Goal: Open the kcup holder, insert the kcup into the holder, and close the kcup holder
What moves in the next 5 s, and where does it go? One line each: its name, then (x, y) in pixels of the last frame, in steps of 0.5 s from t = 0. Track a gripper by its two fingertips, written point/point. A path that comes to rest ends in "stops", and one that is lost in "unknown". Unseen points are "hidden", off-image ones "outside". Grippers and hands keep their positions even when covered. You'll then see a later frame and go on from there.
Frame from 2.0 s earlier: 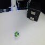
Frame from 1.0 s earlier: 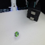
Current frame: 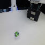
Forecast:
black k-cup holder drawer with silver handle: (34, 12) (34, 12) (34, 12) (34, 12) (34, 12) (34, 13) (33, 14) (33, 15) (33, 17) stops
robot gripper: (31, 9)/(38, 10) (31, 11)/(37, 13) (31, 13)/(36, 14) (31, 13)/(36, 14) (31, 13)/(35, 14) (31, 15)/(35, 17) (30, 17)/(35, 19) (29, 19)/(34, 21) (28, 21)/(34, 24) (27, 22)/(33, 25) (25, 23)/(32, 27)

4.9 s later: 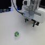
white k-cup with green lid: (17, 35) (17, 35) (17, 35) (17, 35) (17, 35) (17, 35) (17, 35) (17, 35) (16, 35) (17, 34) (19, 31)
robot gripper: (26, 22)/(33, 27) (21, 24)/(28, 30) (16, 26)/(21, 34) (15, 29)/(19, 37) (14, 31)/(17, 40) (14, 32)/(17, 41) (15, 32)/(18, 41) (16, 33)/(18, 40) (16, 34)/(18, 39) (16, 33)/(19, 37) (17, 30)/(21, 35)

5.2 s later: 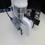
white k-cup with green lid: (19, 31) (20, 32) (20, 33) (20, 33) (20, 33) (20, 33) (20, 33) (21, 32) (22, 30) (23, 28) (28, 21)
robot gripper: (17, 29)/(21, 35) (19, 26)/(25, 33) (18, 26)/(25, 33) (18, 27)/(24, 35) (18, 28)/(23, 36) (18, 29)/(23, 36) (18, 30)/(22, 37) (18, 31)/(22, 38) (19, 29)/(23, 35) (21, 27)/(24, 31) (25, 21)/(29, 24)

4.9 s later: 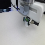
white k-cup with green lid: (27, 22) (30, 18) (32, 15) (33, 13) (34, 12) (35, 11) (35, 11) (36, 10) (35, 11) (34, 11) (34, 12)
robot gripper: (24, 21)/(28, 26) (27, 17)/(32, 19) (29, 15)/(33, 17) (30, 13)/(35, 14) (32, 12)/(36, 14) (33, 11)/(37, 13) (33, 11)/(37, 13) (33, 11)/(38, 12) (33, 12)/(37, 13) (32, 12)/(36, 13) (32, 12)/(36, 14)

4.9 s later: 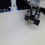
white k-cup with green lid: (34, 12) (33, 13) (33, 15) (33, 15) (33, 15) (33, 15) hidden hidden hidden hidden hidden
black k-cup holder drawer with silver handle: (33, 17) (33, 17) (33, 17) (33, 17) (33, 17) (33, 17) (33, 17) (33, 17) (33, 16) (33, 14) (33, 13)
robot gripper: (32, 12)/(36, 14) (31, 14)/(35, 15) (31, 14)/(36, 16) (31, 13)/(38, 14) (31, 13)/(39, 15) (30, 17)/(39, 20) (30, 21)/(39, 25) (28, 23)/(36, 24) (30, 22)/(36, 22) (32, 19)/(38, 19) (34, 17)/(40, 17)

